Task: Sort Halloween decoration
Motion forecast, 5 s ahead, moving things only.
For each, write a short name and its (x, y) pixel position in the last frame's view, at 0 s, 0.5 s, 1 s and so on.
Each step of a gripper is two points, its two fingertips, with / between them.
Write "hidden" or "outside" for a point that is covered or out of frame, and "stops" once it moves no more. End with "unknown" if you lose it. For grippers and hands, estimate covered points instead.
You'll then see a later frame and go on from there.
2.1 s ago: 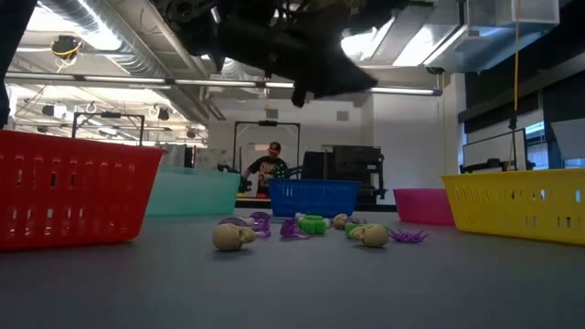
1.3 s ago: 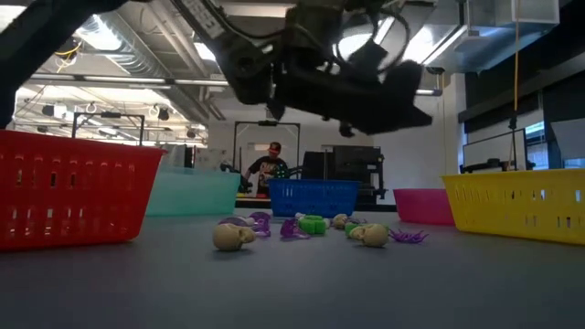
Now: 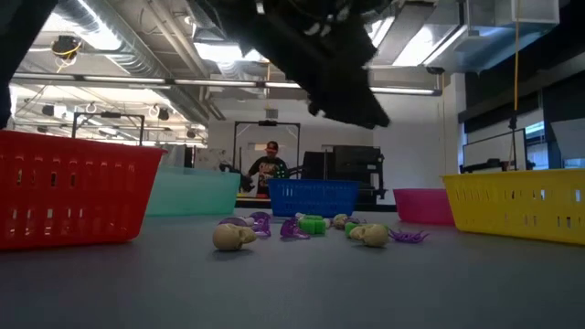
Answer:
robot's left gripper: (376, 126)/(386, 122) (304, 134)/(297, 131) (284, 151)/(266, 147) (276, 181)/(254, 179) (267, 207)/(243, 206) (266, 211)/(242, 211) (271, 210)/(248, 211) (259, 219)/(236, 219) (263, 220)/(241, 221) (257, 221)/(247, 221) (253, 221)/(252, 221)

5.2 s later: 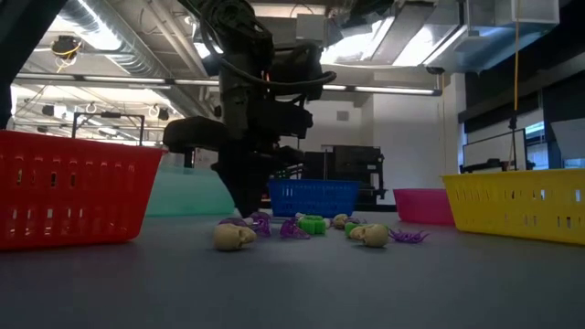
robot's left gripper: (250, 220)/(250, 220) (288, 170)/(288, 170) (315, 145)/(315, 145) (319, 141)/(319, 142) (318, 140)/(319, 143) (323, 136)/(326, 138) (302, 127)/(302, 121) (259, 151)/(252, 145) (235, 198)/(225, 198) (238, 216)/(228, 218) (242, 221)/(236, 222)
robot's right gripper: (356, 5)/(351, 14) (356, 5)/(351, 14) (356, 5)/(351, 14) (356, 5)/(351, 14) (355, 5)/(350, 14) (355, 5)/(350, 14) (357, 6)/(352, 15) (364, 35)/(358, 43) (357, 113)/(352, 117) (347, 122)/(343, 125) (347, 122)/(343, 125)

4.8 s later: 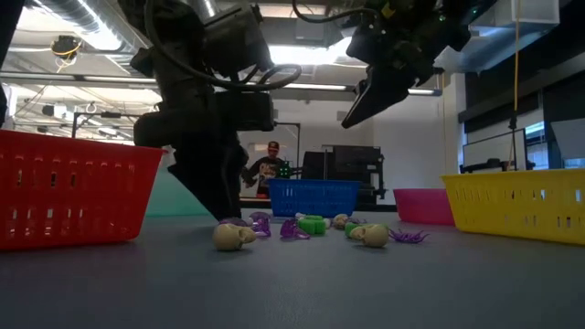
small white toy bone: (244, 220) (244, 220) (244, 220) (244, 220) (253, 211) (268, 197) (283, 182) hidden hidden hidden (339, 113)
robot's left gripper: (238, 222)/(230, 224) (240, 222)/(235, 222) (238, 222)/(235, 222) (238, 222)/(236, 222) (237, 222)/(237, 222) (243, 216)/(243, 216) (279, 182)/(279, 182) (308, 150)/(309, 150) (321, 129)/(322, 129) (335, 115)/(336, 115) (335, 115)/(336, 115)
robot's right gripper: (347, 122)/(343, 125) (347, 122)/(343, 125) (347, 122)/(343, 125) (347, 122)/(343, 125) (347, 122)/(343, 125) (347, 122)/(343, 125) (347, 122)/(343, 125) (344, 118)/(346, 127) (335, 103)/(340, 117) stops

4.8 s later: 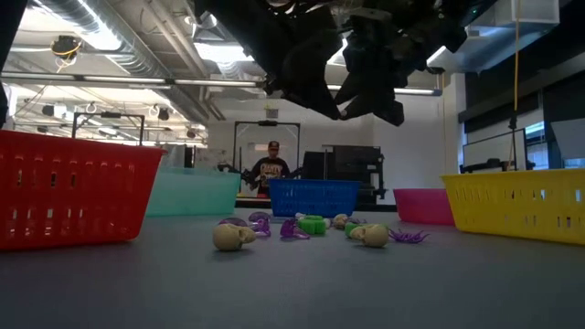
small white toy bone: (339, 113) (339, 113) hidden hidden hidden (345, 117) (378, 123) hidden hidden hidden hidden
robot's left gripper: (335, 115)/(336, 115) (335, 115)/(336, 115) (335, 115)/(336, 115) (335, 115)/(336, 115) (334, 115)/(338, 115) (333, 108)/(340, 107) (327, 99)/(334, 97) (323, 104)/(329, 102) (310, 119)/(313, 113) (299, 115)/(294, 103) (277, 150)/(274, 144)
robot's right gripper: (334, 103)/(339, 117) (335, 103)/(339, 117) (336, 107)/(338, 113) (336, 108)/(337, 111) (336, 108)/(336, 110) (337, 110)/(337, 110) (397, 120)/(397, 121) (494, 132)/(494, 133) (493, 135)/(492, 136) (485, 138)/(482, 143) (483, 136)/(479, 145)

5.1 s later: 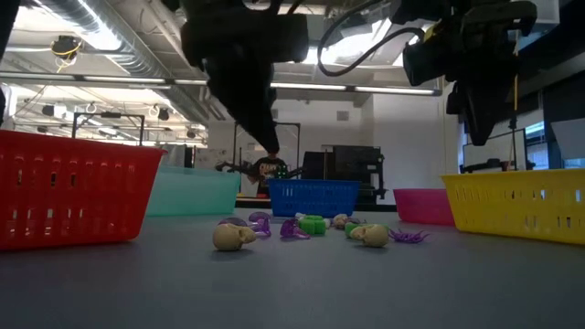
translucent purple decoration: (260, 218) (260, 218) (260, 218) (259, 219) (257, 219) (257, 219) (255, 219) (249, 219) (240, 218) (233, 218) (231, 218)
robot's left gripper: (275, 154)/(273, 150) (262, 190)/(260, 189) (267, 207)/(266, 208) (262, 216)/(262, 217) (258, 233)/(256, 234) (255, 234)/(254, 235) (255, 228)/(254, 229) (253, 227)/(252, 227) (251, 227)/(250, 226) (250, 224)/(250, 224) (249, 202)/(249, 202)

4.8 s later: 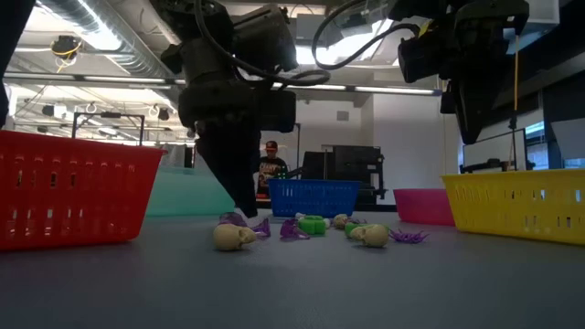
robot's left gripper: (250, 214)/(250, 214) (230, 201)/(229, 199) (226, 211)/(221, 210) (228, 216)/(222, 216) (228, 219)/(220, 220) (226, 226)/(219, 227) (222, 227)/(222, 227) (222, 225)/(222, 225) (232, 184)/(232, 184) (243, 179)/(240, 177) (248, 202)/(240, 201)

